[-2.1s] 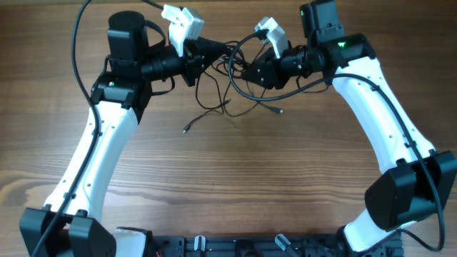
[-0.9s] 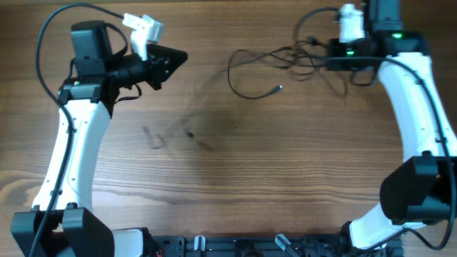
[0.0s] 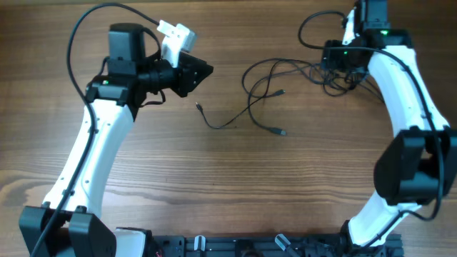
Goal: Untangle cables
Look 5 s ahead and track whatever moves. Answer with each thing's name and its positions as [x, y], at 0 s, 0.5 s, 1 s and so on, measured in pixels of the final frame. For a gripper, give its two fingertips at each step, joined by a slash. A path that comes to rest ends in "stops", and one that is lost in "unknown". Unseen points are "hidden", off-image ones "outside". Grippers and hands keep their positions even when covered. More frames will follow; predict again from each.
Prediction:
thin black cable: [296, 87] [295, 87] [296, 80] [284, 83] [267, 92] [258, 99] [258, 99] [246, 99] [234, 98] [226, 97] [216, 98]
black cable with silver USB plug: [318, 79] [315, 79] [314, 74] [303, 74] [286, 79] [275, 87] [274, 87] [255, 86] [236, 87] [223, 99] [220, 104]
thick black cable: [286, 84] [285, 83] [286, 79] [280, 82] [270, 90] [266, 96] [265, 97] [256, 102] [248, 107] [246, 111] [232, 113]
robot's left gripper: [206, 65]/[211, 69] [194, 65]/[203, 69] [192, 67]/[204, 71] [223, 77]/[231, 84] [236, 70]/[239, 79] [237, 61]/[245, 73] [241, 68]/[251, 80] [238, 75]/[238, 75] [229, 66]/[230, 66] [227, 59]/[227, 59] [210, 50]/[210, 50]
robot's right gripper: [323, 60]/[347, 64] [316, 79]/[332, 81] [322, 74]/[323, 74] [293, 59]/[294, 59] [281, 68]/[282, 68] [270, 79]/[270, 78] [269, 78]/[270, 78] [269, 78]/[285, 75] [273, 68]/[303, 65] [271, 73]/[275, 73] [248, 91]/[259, 83]

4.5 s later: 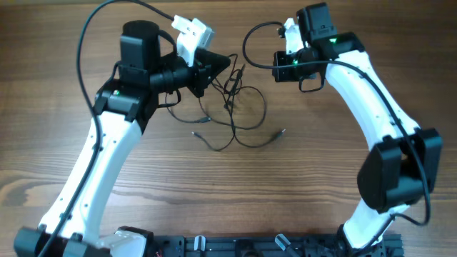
thin black cable: [227, 96] [217, 98] [208, 100] [208, 100] [207, 100] [210, 98] [222, 89] [235, 79] [227, 85] [217, 92] [216, 89]
black cable with silver USB plug: [223, 99] [220, 103] [218, 107] [217, 107] [217, 106] [222, 104] [253, 93] [283, 82] [279, 93] [266, 98] [261, 98]
thick black cable: [246, 111] [233, 113] [223, 114] [222, 113] [221, 112] [226, 109] [255, 98] [283, 88] [282, 94] [259, 107] [251, 109]
robot's left gripper: [228, 60]/[228, 60] [211, 51]/[211, 51] [204, 45]/[204, 45] [201, 40]/[201, 40] [201, 42]/[201, 42] [207, 46]/[207, 46] [205, 45]/[205, 45] [199, 48]/[199, 48] [184, 49]/[184, 49] [185, 50]/[185, 50] [192, 40]/[192, 40]
robot's right gripper: [273, 73]/[275, 73] [249, 89]/[261, 82] [243, 101]/[252, 88] [257, 108]/[266, 91] [256, 104]/[262, 84] [237, 95]/[242, 80] [295, 70]/[296, 70] [345, 77]/[345, 77] [358, 85]/[358, 85] [322, 78]/[350, 85] [274, 111]/[285, 98]

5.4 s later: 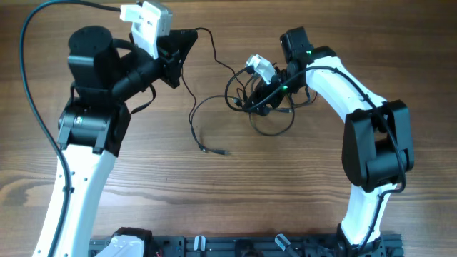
thin black cable: [216, 86] [217, 85] [218, 89] [225, 99] [232, 107] [236, 109] stops
black cable with silver USB plug: [261, 100] [281, 93] [325, 91] [318, 91] [310, 96] [307, 99] [306, 99] [306, 100] stops
thick black cable: [250, 111] [266, 100] [303, 87] [300, 84] [303, 68] [303, 70] [303, 77] [302, 79] stops
robot's left gripper: [195, 34]/[195, 34] [191, 41]/[191, 41] [179, 54]/[179, 54] [181, 54]/[200, 62] [242, 75]/[258, 91] [266, 78]/[279, 94] [281, 89]/[294, 108] [281, 90]/[292, 107] [279, 98]/[287, 109] [287, 100]/[295, 110] [284, 103]/[288, 107]
robot's right gripper: [245, 108]/[257, 90] [295, 82]/[295, 82] [357, 97]/[357, 98] [331, 68]/[331, 68] [331, 51]/[332, 51] [322, 56]/[322, 57] stops

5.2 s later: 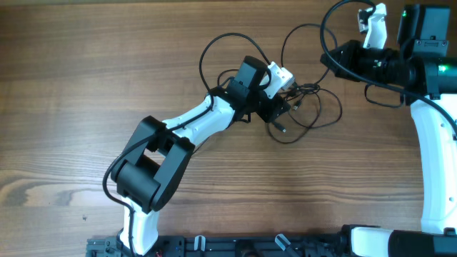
thin black cable: [237, 111] [237, 111] [237, 111] [237, 111] [237, 111] [237, 111] [237, 111] [237, 111] [237, 111] [236, 110] [228, 105]
black cable with silver USB plug: [308, 102] [311, 103] [316, 104] [316, 104] [316, 104] [315, 105] [314, 105] [314, 105] [315, 105] [312, 101] [298, 84]
robot's left gripper: [283, 100]/[290, 108] [290, 107]/[294, 110] [277, 99]/[282, 103] [284, 91]/[294, 99] [295, 91]/[302, 99] [296, 96]/[299, 99] [287, 88]/[287, 89] [284, 87]/[298, 99] [291, 99]/[301, 109] [288, 99]/[288, 99] [280, 68]/[280, 68]
robot's right gripper: [322, 58]/[323, 59] [322, 59]/[323, 59] [323, 61]/[323, 61] [323, 63]/[323, 63] [324, 64]/[324, 64] [323, 64]/[324, 64] [323, 64]/[324, 64] [323, 64]/[324, 64] [323, 64]/[324, 64] [326, 66]/[327, 66] [345, 68]/[346, 68]

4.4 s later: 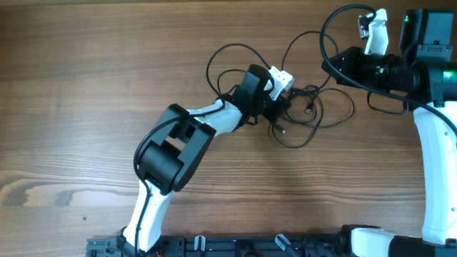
thin black cable: [237, 111] [229, 106] [224, 108] [222, 114] [222, 114] [222, 114] [222, 114] [223, 115] [228, 118] [231, 122] [232, 123]
black cable with silver USB plug: [315, 104] [301, 87] [277, 79] [246, 82] [233, 84] [238, 94] [242, 102] [238, 105] [233, 111] [223, 114] [222, 112]
thick black cable: [303, 87] [305, 77] [302, 78] [302, 90] [317, 95] [316, 93] [312, 89] [313, 85] [353, 121] [362, 137] [349, 116]
robot's left gripper: [291, 104]/[291, 104] [281, 67]/[281, 67] [246, 34]/[246, 34] [171, 24]/[172, 24] [143, 34]/[143, 34] [145, 47]/[145, 47] [164, 53]/[192, 62] [201, 68]/[228, 81] [215, 74]/[241, 88] [220, 78]/[246, 94] [224, 88]/[249, 102]
robot's right gripper: [324, 65]/[324, 65] [342, 68]/[342, 68] [341, 79]/[342, 79] [365, 98]/[365, 98] [386, 104]/[386, 104] [386, 105]/[386, 106] [359, 93]/[359, 93] [357, 66]/[357, 66] outside [445, 78]/[445, 78] [366, 11]/[367, 11]

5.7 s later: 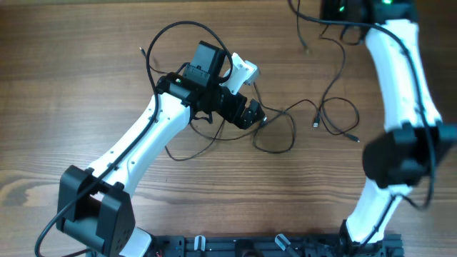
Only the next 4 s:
thick black cable: [332, 86] [331, 91] [329, 95] [328, 97] [327, 98] [327, 99] [328, 91] [325, 91] [321, 95]
robot's right gripper: [324, 13]/[324, 13] [335, 58]/[335, 58] [329, 78]/[330, 78] [328, 84]/[335, 86] [326, 90]/[334, 93] [328, 91]/[329, 91] [340, 67]/[340, 67] [337, 70]/[337, 70] [312, 76]/[328, 79]

